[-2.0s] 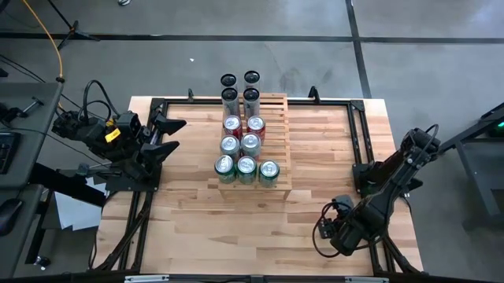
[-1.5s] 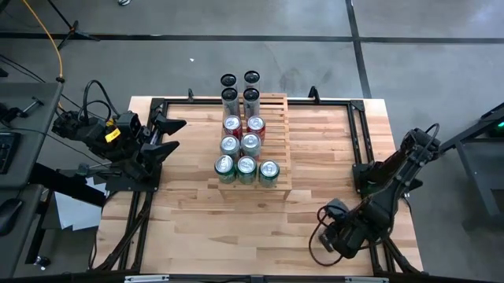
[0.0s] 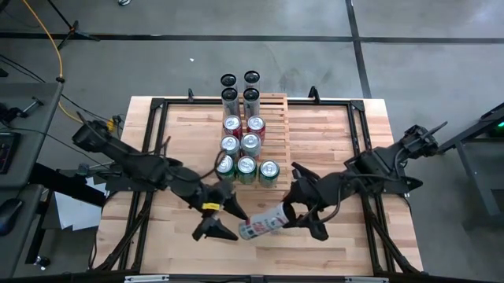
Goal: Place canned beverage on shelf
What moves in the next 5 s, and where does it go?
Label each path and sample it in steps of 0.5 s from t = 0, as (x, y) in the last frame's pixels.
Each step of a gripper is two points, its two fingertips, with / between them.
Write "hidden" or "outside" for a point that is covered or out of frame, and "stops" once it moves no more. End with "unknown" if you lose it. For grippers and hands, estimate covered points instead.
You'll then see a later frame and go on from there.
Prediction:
tall silver can with black lid: (266, 221) (261, 219) (256, 217) (251, 213) (243, 207) (237, 203) (240, 204) (242, 205) (243, 207) (242, 211) (264, 231)
robot's left gripper: (247, 220)/(238, 238) (254, 217)/(249, 235) (249, 227)/(242, 243) (249, 231)/(242, 246) (246, 230)/(241, 240) (228, 221)/(220, 230) (224, 233)/(218, 237) (231, 230)/(226, 233) (232, 228)/(227, 232) (234, 226)/(228, 231) (236, 218)/(227, 222)
robot's right gripper: (283, 225)/(279, 208) (279, 233)/(274, 216) (275, 225)/(269, 209) (267, 217)/(263, 200) (270, 220)/(264, 200) (277, 210)/(270, 183) (266, 217)/(254, 188) (263, 221)/(249, 192) (259, 214)/(249, 192) (260, 214)/(252, 196) (281, 233)/(270, 216)

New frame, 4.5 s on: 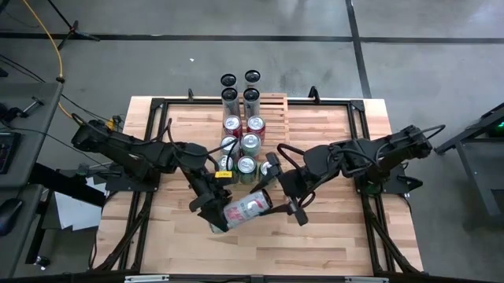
tall silver can with black lid: (242, 211) (264, 231) (284, 241) (291, 239) (292, 238) (294, 238) (295, 237) (296, 236) stops
robot's left gripper: (234, 226)/(228, 231) (236, 218)/(227, 222) (214, 165)/(195, 178) (194, 136)/(187, 154) (202, 145)/(193, 158) stops
robot's right gripper: (260, 214)/(252, 196) (281, 233)/(270, 216) (298, 239)/(288, 223) (304, 237)/(297, 222) (304, 237)/(297, 221) (305, 237)/(298, 221) (306, 236)/(300, 220) (307, 235)/(301, 220) stops

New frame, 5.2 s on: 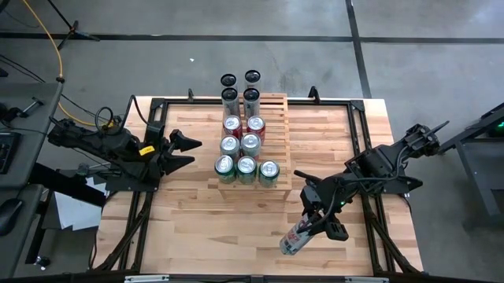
tall silver can with black lid: (299, 233) (300, 233) (311, 200) (306, 139) (299, 126) (298, 114) (296, 101) (292, 104) (286, 109) stops
robot's left gripper: (202, 144)/(195, 158) (206, 145)/(202, 161) (200, 132)/(197, 149) (182, 116)/(173, 132) (203, 121)/(204, 145) (233, 117)/(238, 146) (194, 100)/(199, 125) (177, 99)/(180, 124) (185, 103)/(189, 127) (190, 102)/(194, 126) (190, 102)/(194, 126)
robot's right gripper: (309, 233)/(304, 218) (309, 233)/(304, 217) (316, 201)/(317, 187) (313, 143)/(319, 131) (306, 128)/(312, 115) (297, 130)/(299, 115) (296, 101)/(305, 89) (286, 112)/(295, 104) (285, 111)/(294, 103) (283, 112)/(291, 101) (275, 106)/(283, 95)

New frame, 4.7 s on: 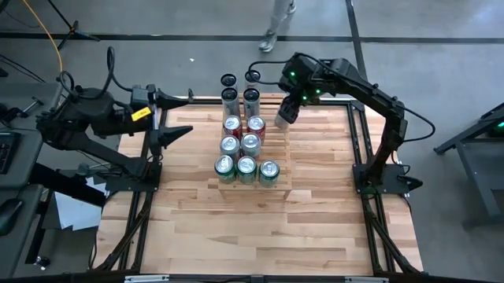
tall silver can with black lid: (286, 112) (283, 111) (284, 111) (284, 111) (284, 110) (283, 109) (279, 107) stops
robot's right gripper: (281, 111)/(289, 100) (272, 104)/(280, 92) (267, 94)/(273, 80) (298, 108)/(301, 99) (297, 129)/(297, 128) (290, 122)/(290, 122) (285, 117)/(285, 117) (282, 119)/(282, 119) (289, 105)/(289, 105) (283, 103)/(283, 103) (282, 100)/(282, 100)

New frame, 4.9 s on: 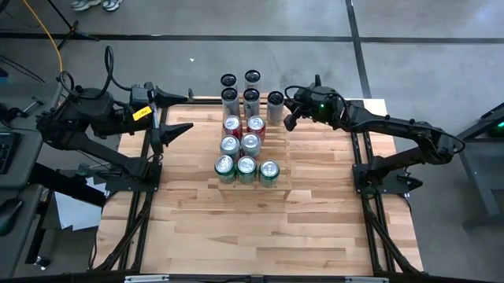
robot's left gripper: (188, 98)/(194, 122) (188, 98)/(194, 122) (188, 99)/(194, 122) (186, 96)/(194, 119) (198, 111)/(203, 133) (194, 117)/(194, 132) (193, 120)/(192, 134) (192, 127)/(190, 140) (192, 132)/(193, 142) stops
robot's right gripper: (281, 101)/(281, 101) (285, 101)/(285, 101) (278, 111)/(278, 111) (275, 109)/(275, 109) (302, 107)/(302, 107) (306, 119)/(306, 119) (305, 119)/(305, 119) (306, 124)/(306, 124) (312, 129)/(312, 129) (312, 146)/(312, 146) (311, 153)/(311, 153)

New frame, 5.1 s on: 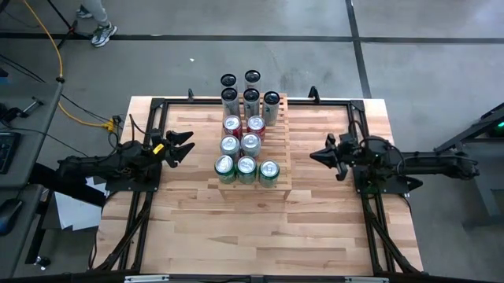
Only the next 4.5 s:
robot's left gripper: (193, 134)/(195, 143) (193, 134)/(195, 143) (193, 134)/(195, 143) (193, 134)/(195, 143) (193, 134)/(195, 143) (194, 134)/(195, 144) (194, 135)/(196, 145) (195, 137)/(198, 147) (195, 136)/(199, 151) (200, 151)/(198, 172)
robot's right gripper: (310, 155)/(310, 155) (311, 161)/(311, 161) (307, 165)/(307, 165) (307, 170)/(307, 170) (307, 171)/(307, 170) (311, 169)/(311, 169) (317, 165)/(317, 165) (316, 169)/(316, 169) stops

